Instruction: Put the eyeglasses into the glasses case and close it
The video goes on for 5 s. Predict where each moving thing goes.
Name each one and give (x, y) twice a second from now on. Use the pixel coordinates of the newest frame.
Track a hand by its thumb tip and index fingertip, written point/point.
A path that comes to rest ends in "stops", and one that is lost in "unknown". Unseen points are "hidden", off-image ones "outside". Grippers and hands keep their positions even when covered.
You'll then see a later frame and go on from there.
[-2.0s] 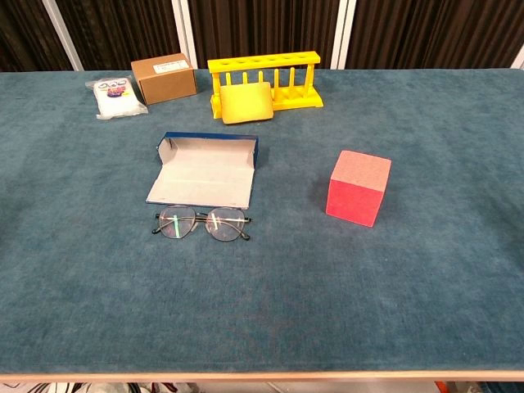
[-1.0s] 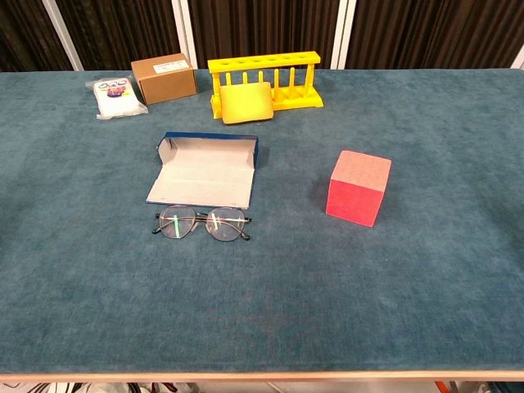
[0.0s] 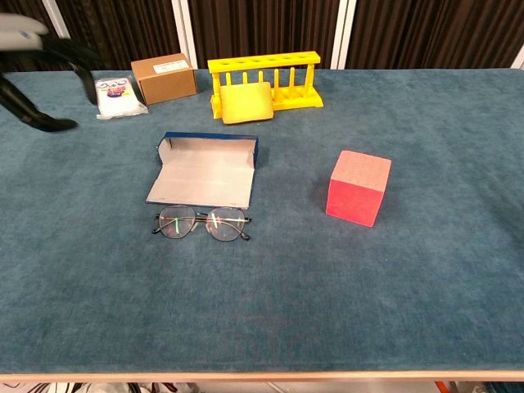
wire-frame eyeglasses: (202, 223) (202, 223) (202, 223) (202, 223) (202, 223) (202, 223) (202, 223) (201, 223) (200, 222) (197, 221) (198, 196)
left robot hand: (75, 124)/(94, 102) (134, 158)/(147, 140) (173, 188)/(183, 171) (188, 211)/(197, 196) (199, 218)/(206, 205) (204, 220)/(211, 209) (204, 218)/(208, 211) (203, 218)/(205, 212) (202, 217)/(203, 212) (198, 216)/(201, 211) (196, 191)/(198, 186)

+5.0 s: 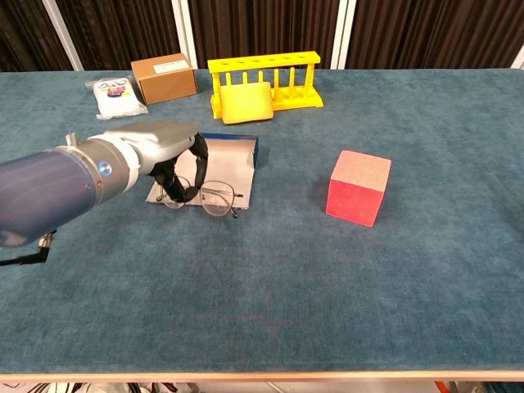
wire-frame eyeglasses: (198, 196) (205, 164) (201, 156) (202, 158) (205, 157) (211, 159) stops
left robot hand: (196, 191)/(198, 186) (201, 161)/(204, 156) (199, 156)/(201, 150) (200, 158)/(202, 152) (203, 158)/(206, 152) (209, 160)/(211, 153) (209, 158)/(212, 151) (208, 150)/(213, 137) (208, 133)/(215, 110) (210, 179)/(224, 137) (197, 184)/(212, 142)

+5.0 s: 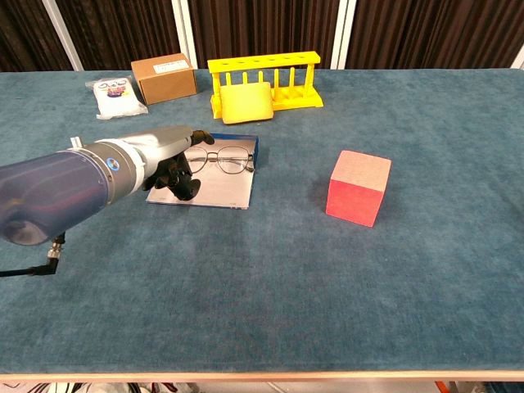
left robot hand: (197, 184)/(212, 142) (199, 188)/(211, 149) (201, 192)/(213, 154) (201, 194)/(212, 156) (200, 192)/(210, 155) (199, 187)/(209, 150) (198, 181)/(207, 145) (196, 173)/(206, 136) (193, 172)/(206, 129) (179, 206)/(201, 147) (173, 209)/(199, 151)

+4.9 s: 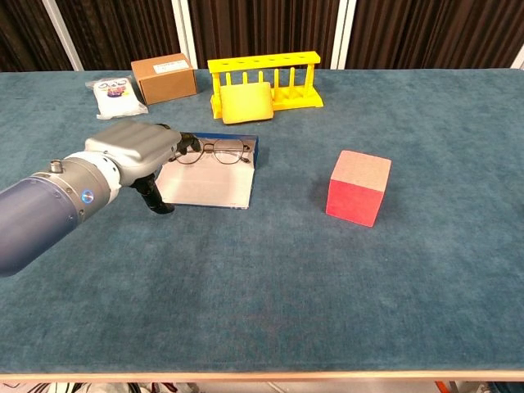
wire-frame eyeglasses: (210, 151) (210, 151) (210, 151) (210, 151) (211, 150) (215, 145) stops
blue glasses case: (206, 169) (206, 169) (206, 169) (206, 169) (206, 165) (210, 156) (214, 150) stops
left robot hand: (172, 209)/(198, 151) (175, 211)/(202, 154) (178, 210)/(204, 157) (180, 208)/(204, 161) (180, 203)/(202, 161) (183, 186)/(201, 156) (187, 167)/(202, 142) (195, 171)/(205, 154) (198, 170)/(204, 158) stops

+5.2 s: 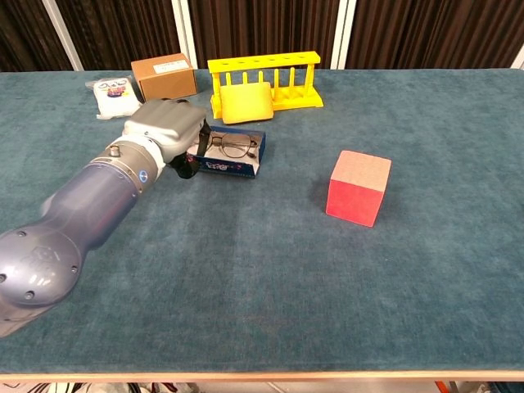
wire-frame eyeglasses: (216, 144) (213, 151) (210, 156) hidden hidden hidden hidden hidden hidden hidden hidden
blue glasses case: (213, 150) (207, 155) (206, 158) (211, 158) (213, 155) (214, 152) (212, 149) (211, 146) (210, 150) stops
left robot hand: (196, 166)/(201, 156) (186, 162)/(191, 152) (186, 158)/(191, 147) (197, 152)/(202, 139) (199, 146)/(204, 132) (201, 142)/(206, 128) (199, 139)/(205, 125) (199, 138)/(205, 122) (202, 134)/(213, 86) (185, 120)/(200, 58) (84, 116)/(109, 39)

